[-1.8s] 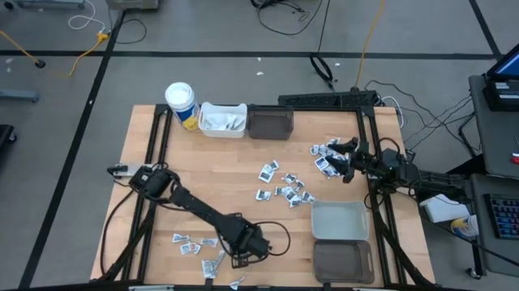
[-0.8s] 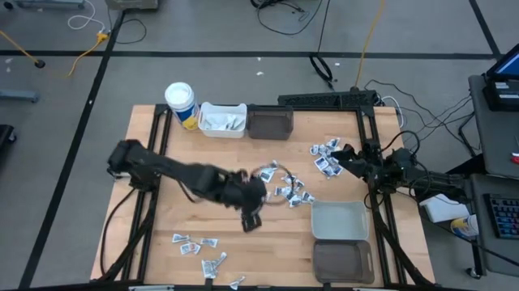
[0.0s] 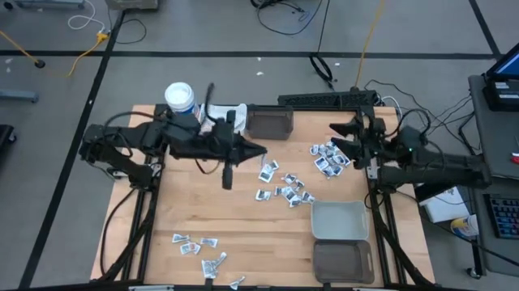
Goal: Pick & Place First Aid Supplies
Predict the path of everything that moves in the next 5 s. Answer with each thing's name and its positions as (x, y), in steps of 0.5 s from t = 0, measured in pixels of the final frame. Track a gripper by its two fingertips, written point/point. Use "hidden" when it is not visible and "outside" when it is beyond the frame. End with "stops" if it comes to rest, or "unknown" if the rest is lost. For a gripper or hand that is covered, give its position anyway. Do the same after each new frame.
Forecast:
small white first aid packet: (263, 159) (270, 144) (272, 152) (271, 153) (271, 154) (284, 158) (321, 173) (349, 188) hidden hidden (329, 220)
robot's left gripper: (268, 149)/(268, 149) (271, 135)/(271, 135) (273, 145)/(273, 145) (272, 146)/(272, 146) (274, 146)/(274, 146) (273, 144)/(274, 148) (269, 139)/(271, 152) (268, 133)/(271, 146) (269, 135)/(271, 148) (269, 136)/(271, 150) (269, 143)/(270, 156)
robot's right gripper: (328, 137)/(327, 125) (282, 153)/(279, 135) (267, 165)/(263, 147) (271, 162)/(269, 153) (269, 160)/(268, 157) (275, 160)/(274, 159) (321, 176)/(321, 176) (359, 191)/(359, 191) (341, 206)/(341, 206) (338, 216)/(339, 216) (335, 224)/(340, 216)

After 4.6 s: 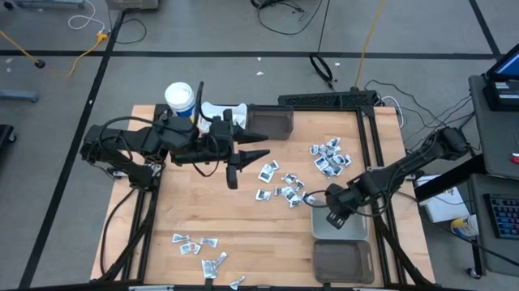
robot's left gripper: (269, 137)/(271, 150) (268, 148)/(268, 162) (263, 156)/(264, 168) (246, 190)/(247, 201) (207, 228)/(209, 239) (202, 234)/(201, 245) (206, 229)/(204, 239) (205, 227)/(203, 237) (212, 228)/(210, 237) (210, 235)/(210, 235) (214, 228)/(214, 228)
robot's right gripper: (337, 217)/(338, 216) (334, 221)/(339, 214) (310, 178)/(309, 169) (303, 166)/(302, 156) (300, 169)/(298, 159) stops

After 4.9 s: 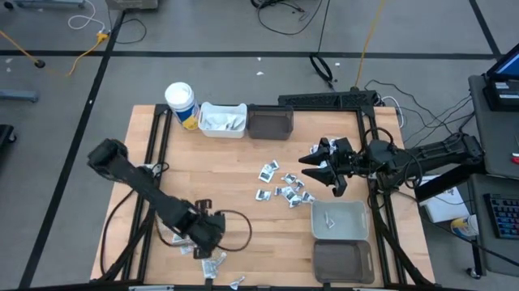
small white first aid packet: hidden hidden (234, 171) (244, 161) (253, 161) (263, 162) (259, 192) (255, 205) stops
robot's left gripper: (214, 232)/(214, 232) (219, 201)/(219, 201) (233, 181)/(233, 181) (248, 157)/(248, 157) (260, 159)/(260, 159) (266, 156)/(266, 156) (266, 156)/(266, 156) (253, 169)/(253, 169) (236, 175)/(236, 179) (247, 179)/(245, 190) (258, 197)/(255, 206)
robot's right gripper: (301, 170)/(298, 160) (303, 172)/(299, 163) (302, 175)/(298, 164) (281, 162)/(279, 147) (265, 161)/(264, 145) (265, 164)/(263, 153) (265, 163)/(265, 161) (281, 152)/(281, 146) (289, 149)/(288, 133) (299, 142)/(297, 126) (305, 140)/(303, 123)

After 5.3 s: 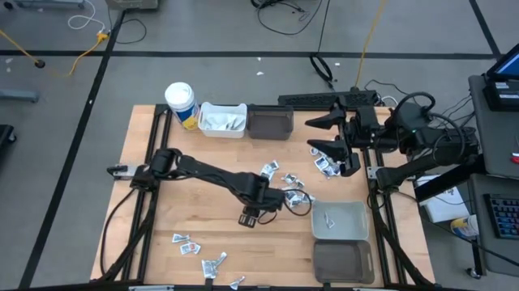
small white first aid packet: hidden hidden hidden hidden (264, 175) (246, 155) (240, 148) (253, 154) (266, 159) stops
robot's left gripper: (258, 201)/(255, 209) (261, 204)/(258, 212) (261, 210)/(261, 212) (261, 206)/(261, 206) (273, 174)/(273, 175) (255, 146)/(255, 146) (244, 140)/(244, 140) (260, 145)/(260, 145) (272, 154)/(272, 154) (270, 150)/(270, 150) (270, 148)/(270, 148)
robot's right gripper: (308, 140)/(306, 123) (308, 140)/(306, 123) (308, 139)/(306, 123) (309, 139)/(306, 122) (308, 139)/(306, 122) (289, 148)/(288, 132) (271, 156)/(271, 141) (262, 157)/(262, 144) (257, 166)/(255, 153) (260, 166)/(257, 153) (259, 163)/(259, 162)

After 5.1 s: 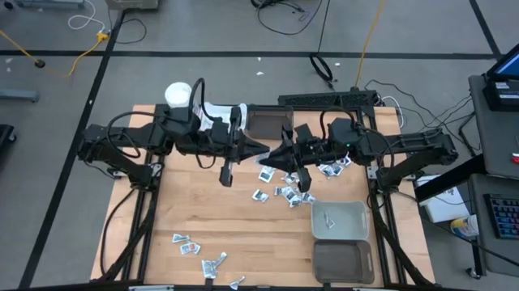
small white first aid packet: (262, 158) (283, 156) (331, 168) hidden hidden hidden hidden (333, 217) stops
robot's left gripper: (270, 147)/(270, 147) (258, 140)/(257, 150) (241, 138)/(239, 154) (241, 137)/(240, 150) (241, 138)/(240, 152) (241, 142)/(239, 157) (241, 143)/(239, 157) (241, 142)/(239, 157) (241, 143)/(239, 157) (241, 143)/(239, 157) (215, 183)/(213, 195)
robot's right gripper: (259, 161)/(259, 161) (279, 160)/(279, 160) (330, 177)/(330, 177) (364, 196)/(364, 196) (344, 211)/(344, 211) (339, 219)/(339, 219) (338, 223)/(338, 217) (323, 212)/(323, 201) (300, 169)/(300, 158) (278, 157)/(277, 143) (276, 159)/(275, 146)

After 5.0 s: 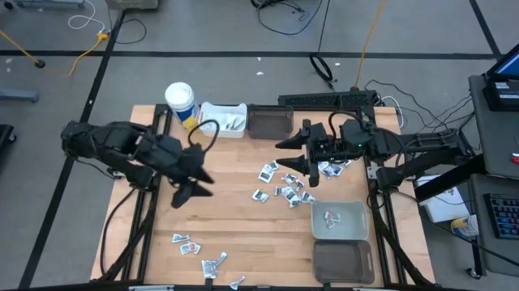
small white first aid packet: (181, 238) (181, 238) (181, 238) hidden hidden hidden hidden hidden hidden (221, 154) (253, 150)
robot's left gripper: (215, 183)/(213, 195) (177, 202)/(176, 215) (171, 216)/(172, 229) (175, 223)/(176, 235) (177, 229)/(178, 241) (182, 234)/(183, 243) (183, 238)/(183, 238) (199, 224)/(199, 224) (218, 187)/(218, 187) (221, 153)/(221, 153) (257, 153)/(257, 153)
robot's right gripper: (276, 159)/(275, 146) (276, 159)/(275, 145) (279, 168)/(276, 154) (280, 167)/(277, 153) (280, 167)/(277, 152) (281, 169)/(278, 154) (282, 175)/(278, 160) (283, 173)/(279, 157) (281, 165)/(279, 150) (280, 160)/(279, 147) (268, 159)/(268, 145)

